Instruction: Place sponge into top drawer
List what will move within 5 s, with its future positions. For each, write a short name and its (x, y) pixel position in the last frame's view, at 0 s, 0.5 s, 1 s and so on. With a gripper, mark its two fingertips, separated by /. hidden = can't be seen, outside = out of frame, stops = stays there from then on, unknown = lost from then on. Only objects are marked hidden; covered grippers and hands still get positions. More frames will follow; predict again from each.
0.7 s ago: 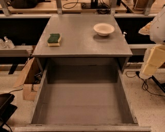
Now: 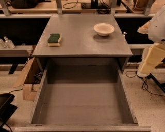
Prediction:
robot gripper: (141, 75)/(138, 31) (114, 58)/(119, 24) (88, 45)/(98, 16) (65, 36)/(80, 12) (62, 36)/(77, 11) (57, 33)/(81, 14) (50, 33)/(78, 20) (44, 35)/(73, 26) (44, 37)/(72, 30) (46, 45)/(68, 37) (45, 46)/(65, 39)

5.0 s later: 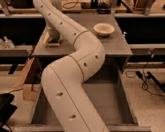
green and yellow sponge: (54, 40) (55, 40) (55, 39) (57, 39) (60, 40) (63, 42) (67, 45) (76, 61) (79, 74) (79, 82) (79, 85)
robot gripper: (45, 46)/(65, 39) (47, 45)/(63, 39) (48, 44)/(61, 40) (51, 44)/(63, 39) (54, 45)/(66, 40) (58, 47)/(69, 42) (64, 52)/(71, 45) (79, 70)/(82, 63) (84, 83)/(86, 76) (84, 90)/(86, 83) (83, 93)/(85, 86)

